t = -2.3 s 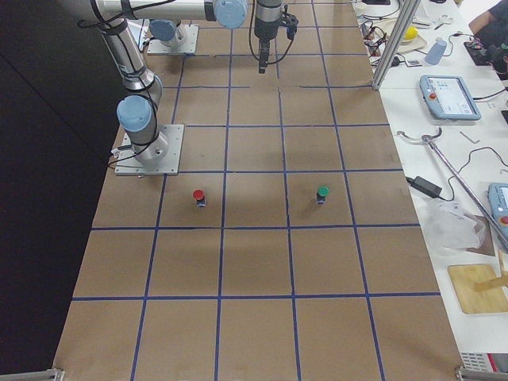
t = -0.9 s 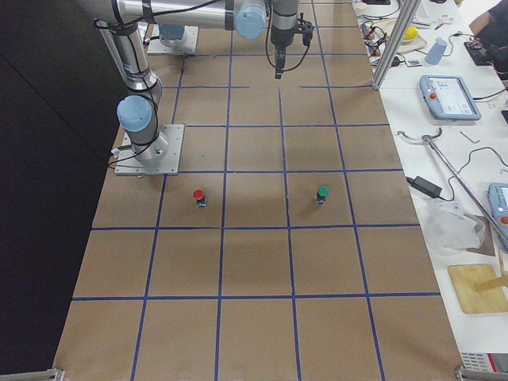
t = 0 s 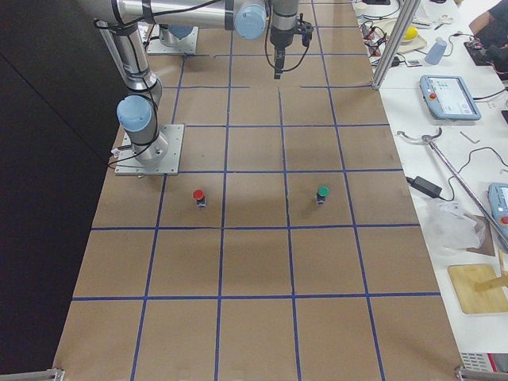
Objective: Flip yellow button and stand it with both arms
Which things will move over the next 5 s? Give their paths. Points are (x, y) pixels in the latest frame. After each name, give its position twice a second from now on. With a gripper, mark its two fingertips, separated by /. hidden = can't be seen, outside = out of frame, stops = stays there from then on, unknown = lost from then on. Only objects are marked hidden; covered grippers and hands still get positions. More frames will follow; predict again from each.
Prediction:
robot gripper: (277, 79)/(277, 74) (273, 77)/(273, 72) (269, 75)/(269, 70) (266, 73)/(266, 68) (266, 73)/(266, 68) (266, 72)/(266, 68) (265, 66)/(265, 61) (266, 50)/(265, 45) (263, 26)/(262, 19) outside outside

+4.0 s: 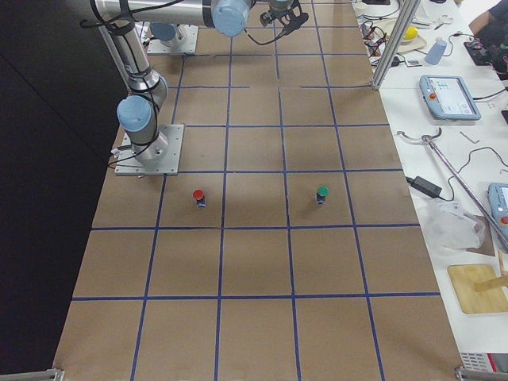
robot gripper: (263, 24)/(262, 17) outside outside outside outside outside outside outside outside outside (265, 110)/(265, 106)

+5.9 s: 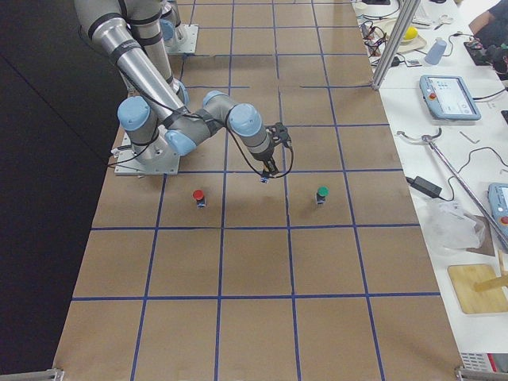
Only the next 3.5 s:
yellow push button: (265, 176) (263, 186) (262, 193) stops
robot gripper: (265, 177)/(266, 173) (263, 188)/(264, 184) (262, 196)/(262, 191) (260, 197)/(261, 191) (260, 183)/(260, 177) (255, 137)/(255, 131) (249, 90)/(249, 84) (245, 71)/(245, 66)

